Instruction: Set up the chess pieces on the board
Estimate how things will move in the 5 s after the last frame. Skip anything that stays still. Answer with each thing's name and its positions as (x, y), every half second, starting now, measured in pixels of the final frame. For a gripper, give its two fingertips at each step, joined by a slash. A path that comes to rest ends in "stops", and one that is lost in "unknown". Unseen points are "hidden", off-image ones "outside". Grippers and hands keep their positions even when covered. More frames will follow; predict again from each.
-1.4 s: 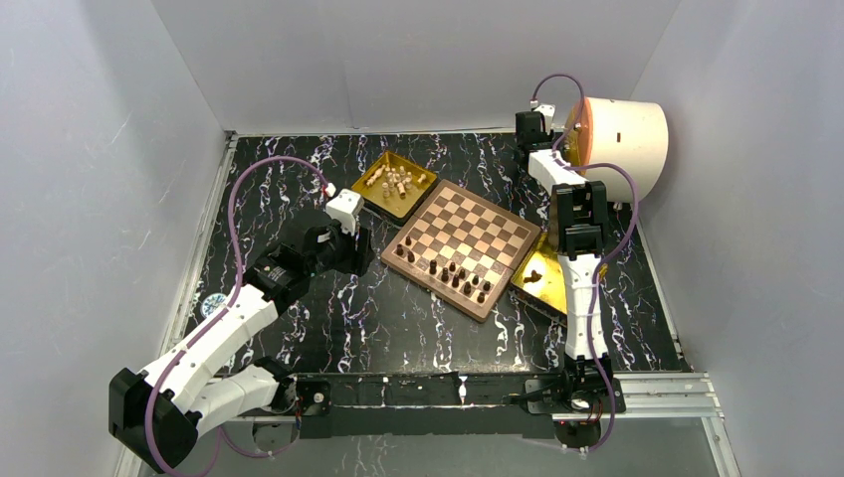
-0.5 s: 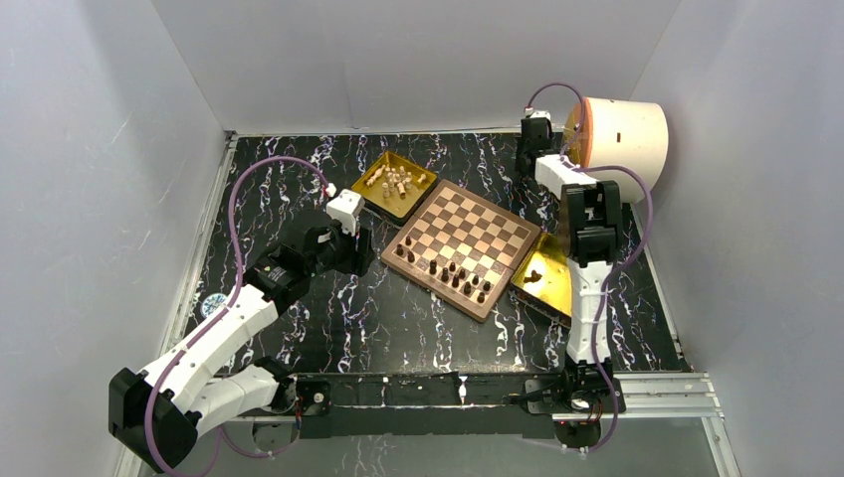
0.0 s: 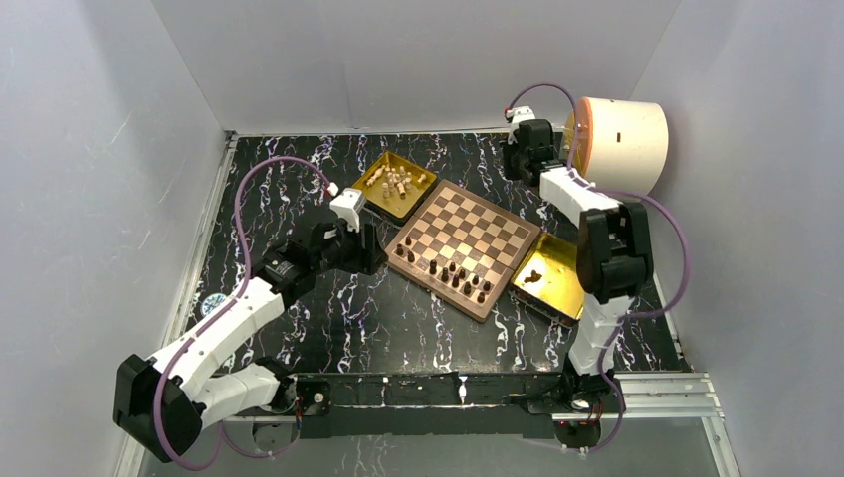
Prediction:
tall dark chess piece: hidden hidden hidden (431, 225) (429, 228) (427, 229) (429, 212) (427, 202) (437, 206) (452, 214) (469, 230)
robot's left gripper: (368, 251)/(388, 256) (394, 229)/(413, 228) (405, 207)/(420, 197) (416, 207)/(425, 198) (419, 218)/(424, 212) (422, 218)/(423, 216) (420, 201)/(421, 198) (418, 192)/(419, 189) (417, 195)/(418, 193) (397, 205)/(400, 204) (414, 242)/(418, 242)
robot's right gripper: (508, 167)/(509, 166) (474, 195)/(475, 194) (446, 229)/(448, 228) (440, 234)/(441, 233) (436, 235)/(436, 234) (433, 238)/(437, 233) (440, 215)/(449, 213) (437, 205)/(441, 206) (439, 203)/(439, 203) (462, 212)/(462, 212) (482, 239)/(482, 239)

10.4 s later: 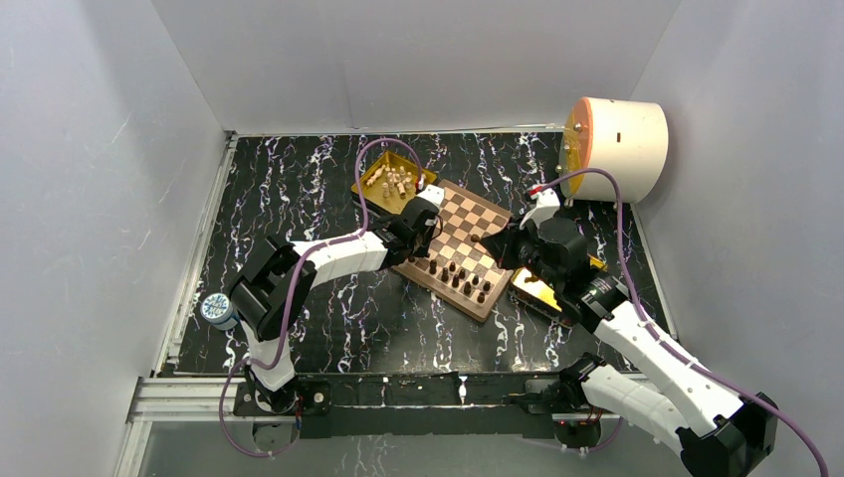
tall dark chess piece: (477, 240) (476, 240) (468, 237) (457, 233) (435, 230) (422, 240) (423, 254) stops
robot's left gripper: (419, 240)/(423, 242) (418, 241)/(422, 243) (417, 232)/(428, 236) (374, 183)/(392, 183) (323, 211)/(359, 211) (310, 231)/(349, 233) stops
robot's right gripper: (486, 239)/(486, 239) (485, 239)/(485, 239) (483, 241)/(483, 241) (464, 230)/(464, 230) (437, 225)/(437, 225) (424, 239)/(424, 239) (426, 251)/(426, 251) (423, 254)/(423, 254) (424, 257)/(424, 257) (422, 258)/(426, 257) (414, 253)/(423, 249)

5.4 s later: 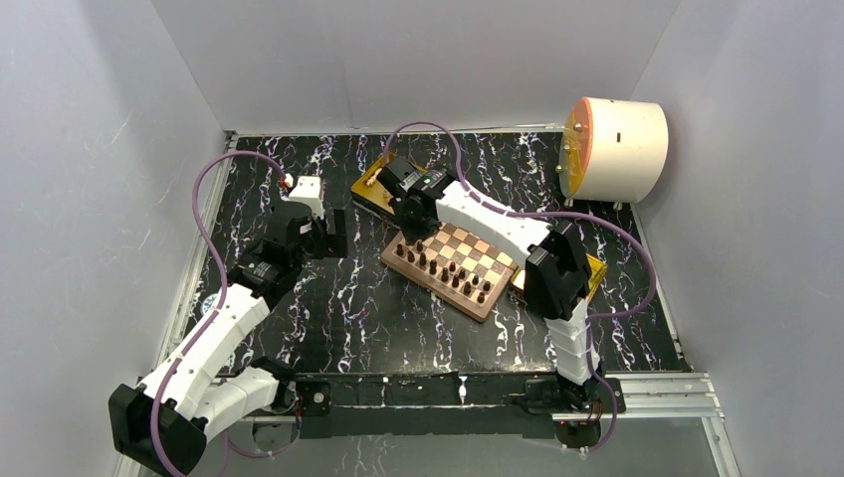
robot's right gripper: (413, 243)/(421, 239) (418, 251)/(426, 247) (418, 251)/(425, 248) (418, 253)/(423, 250) (419, 254)/(422, 253) (419, 255)/(422, 253) (419, 258)/(424, 255) (419, 259)/(426, 255) (416, 246)/(427, 241) (472, 222)/(486, 220) (533, 247)/(545, 248)

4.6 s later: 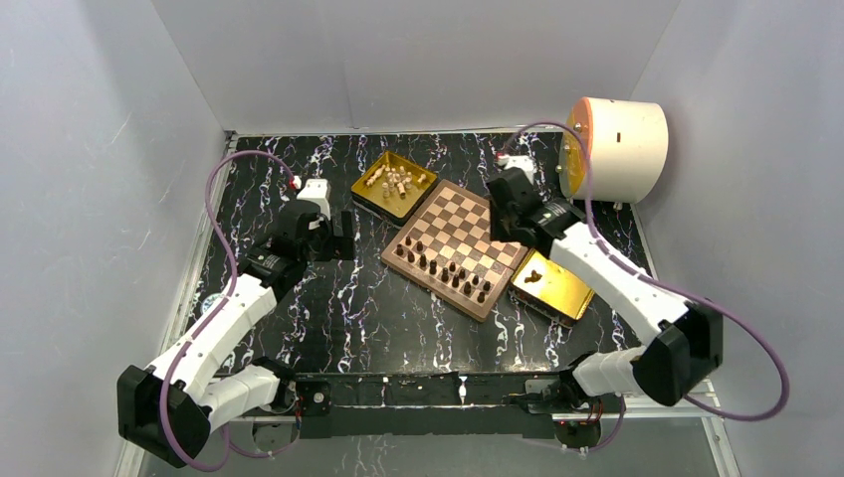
dark chess pawn: (529, 279) (529, 279) (529, 279) (531, 279) (536, 275) (546, 261) hidden (477, 211) (468, 211) (457, 209) (449, 215)
robot's left gripper: (313, 238)/(353, 240) (318, 242)/(355, 245) (319, 242)/(356, 246) (319, 242)/(356, 246) (320, 242)/(357, 246) (324, 242)/(359, 247) (354, 240)/(382, 243) (397, 221)/(419, 223) (431, 215)/(451, 218) (447, 213)/(463, 217) (453, 216)/(457, 218)
robot's right gripper: (496, 229)/(511, 228) (539, 254)/(552, 256) (531, 268)/(543, 269) (533, 272)/(541, 273) (541, 270)/(544, 270) (550, 257)/(553, 257) (542, 237)/(546, 238) (487, 207)/(490, 208) (466, 202)/(468, 203) (459, 201)/(460, 203) (450, 207)/(452, 208)

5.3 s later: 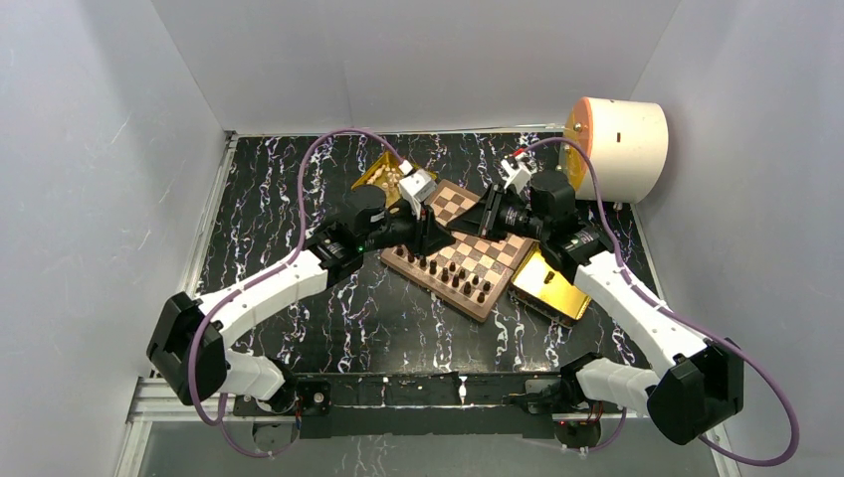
dark chess pawn: (447, 229) (444, 252) (447, 248) (462, 224) (442, 241) (430, 250) hidden hidden hidden hidden hidden
robot's left gripper: (451, 233)/(454, 237) (447, 254)/(449, 260) (428, 247)/(439, 266) (381, 242)/(410, 269) (335, 233)/(372, 254) (321, 230)/(361, 248) stops
robot's right gripper: (448, 225)/(449, 225) (446, 248)/(448, 248) (451, 239)/(453, 240) (466, 216)/(469, 216) (436, 235)/(439, 234) (427, 241)/(430, 240) stops

